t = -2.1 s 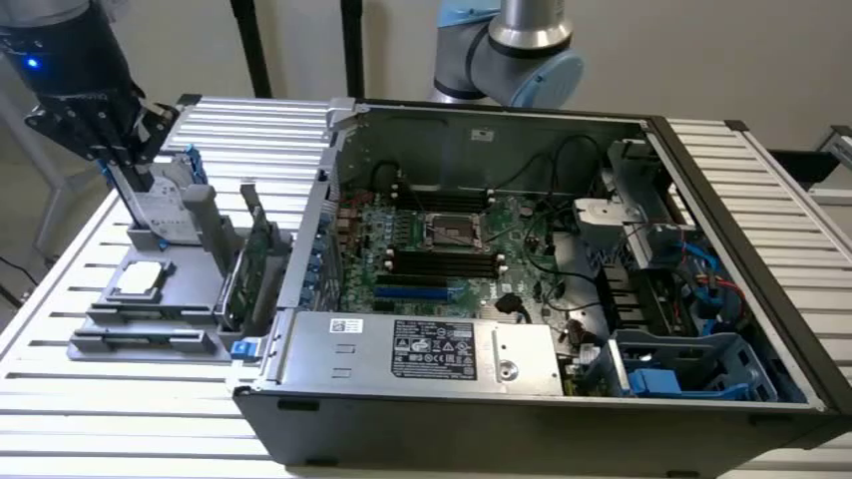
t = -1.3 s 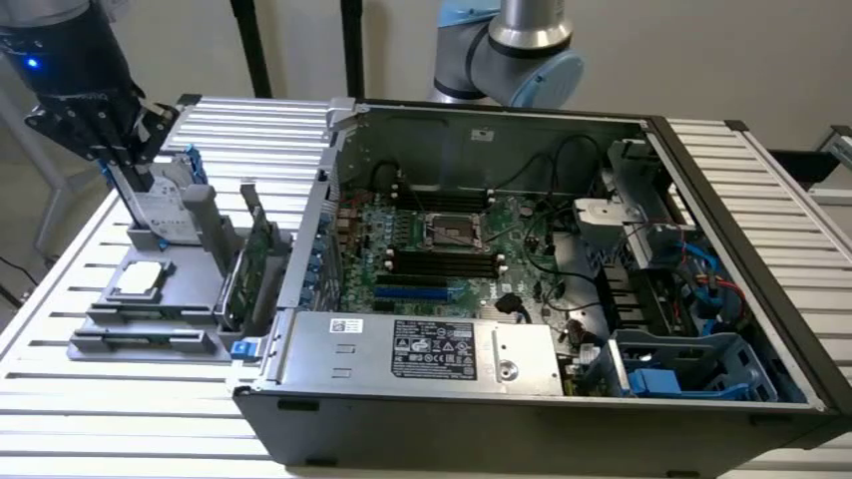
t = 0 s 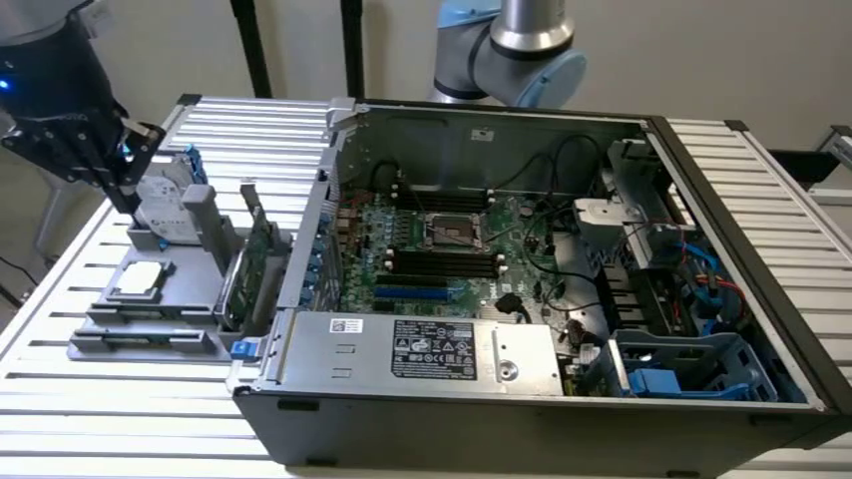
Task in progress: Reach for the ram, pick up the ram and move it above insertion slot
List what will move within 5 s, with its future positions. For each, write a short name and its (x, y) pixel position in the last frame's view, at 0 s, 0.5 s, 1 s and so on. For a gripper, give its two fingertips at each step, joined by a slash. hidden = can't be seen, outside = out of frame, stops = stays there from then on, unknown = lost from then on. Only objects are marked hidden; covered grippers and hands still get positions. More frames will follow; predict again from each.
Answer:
gripper: (135, 205)/(134, 205) (124, 220)/(124, 220) (121, 231)/(120, 231) stops

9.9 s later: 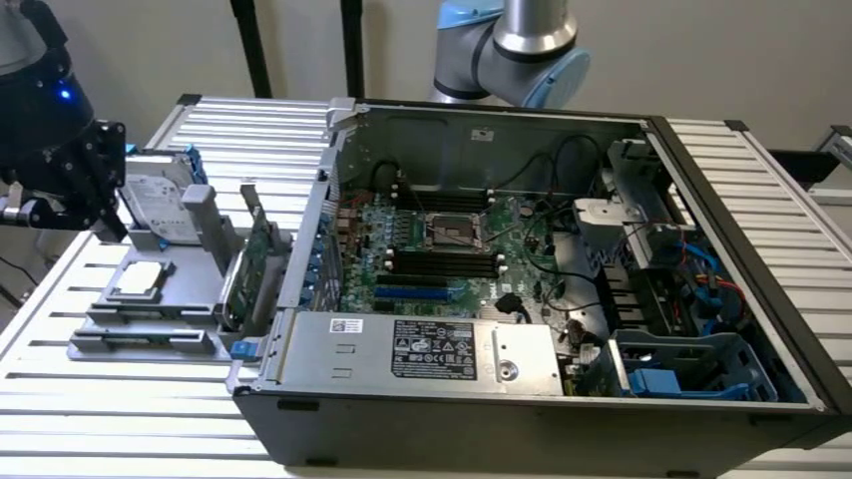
gripper: (116, 238)/(116, 238) (117, 237)/(116, 239) (122, 230)/(110, 247) (124, 237)/(109, 259) (124, 248)/(110, 270) (126, 257)/(113, 279) (128, 265)/(116, 288) (129, 273)/(119, 296) (131, 283)/(120, 306) (134, 290)/(123, 313) (139, 295)/(127, 318)

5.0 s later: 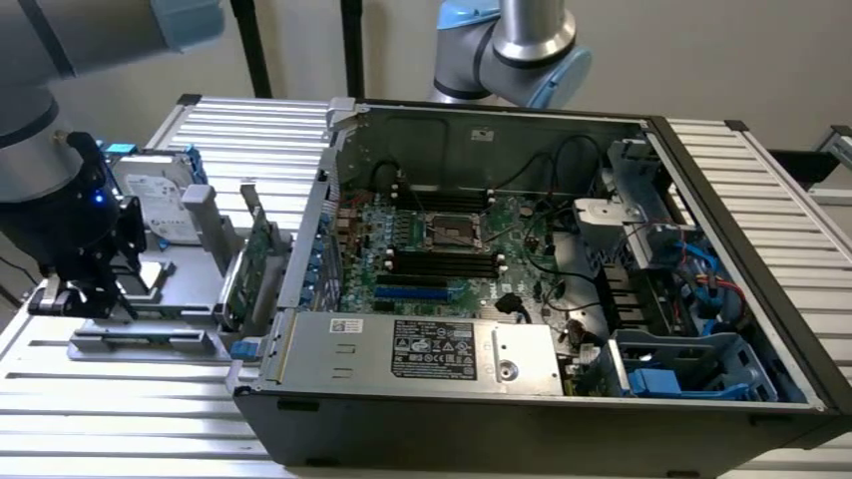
gripper: (139, 295)/(127, 318) (142, 300)/(130, 323) (145, 305)/(133, 327) (145, 310)/(134, 332) (145, 314)/(134, 337) (145, 323)/(134, 346) (148, 323)/(138, 346) (150, 326)/(140, 348) (150, 327)/(140, 349) (149, 328)/(140, 350) (147, 334)/(143, 344)

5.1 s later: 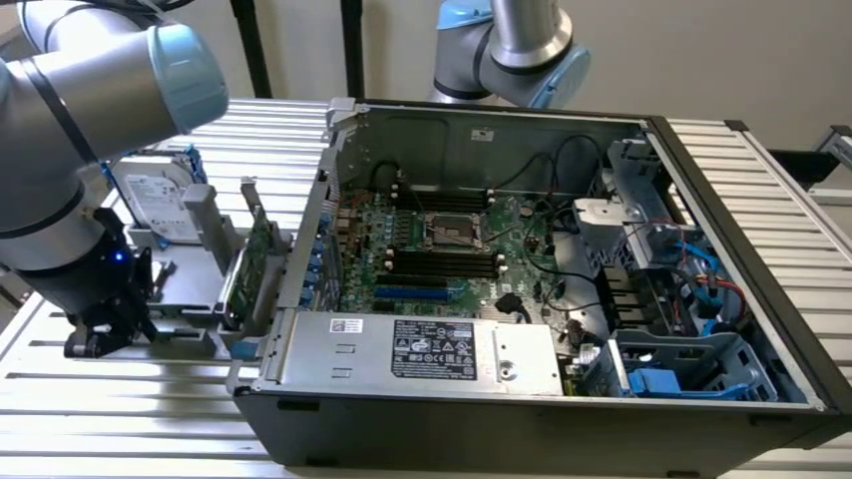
green RAM stick: (138, 338) (138, 338) (138, 338) (138, 338) (138, 337) (135, 333) (129, 326) (121, 314) (115, 302) (117, 287) (119, 271)
gripper: (147, 334)/(143, 344) (146, 338)/(145, 341) (146, 338)/(145, 341) (146, 338)/(145, 341) (146, 338)/(145, 340) (143, 334)/(142, 336) (137, 326)/(136, 329) (129, 315)/(127, 317) (122, 302)/(121, 305) (124, 288)/(123, 291) (127, 272)/(126, 275)

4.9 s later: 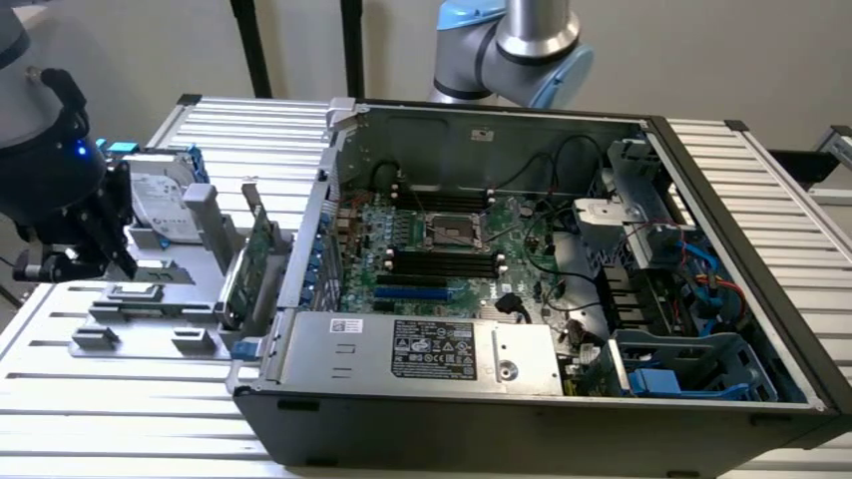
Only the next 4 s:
green RAM stick: (119, 274) (123, 257) (130, 241) (150, 229) (171, 220) (192, 211) (216, 204) (241, 198) (268, 196)
gripper: (126, 275)/(125, 278) (129, 258)/(128, 261) (136, 241)/(134, 244) (157, 229)/(155, 232) (180, 220)/(179, 223) (204, 210)/(203, 213) (229, 201)/(228, 204) (255, 196)/(254, 199) (283, 194)/(282, 198)

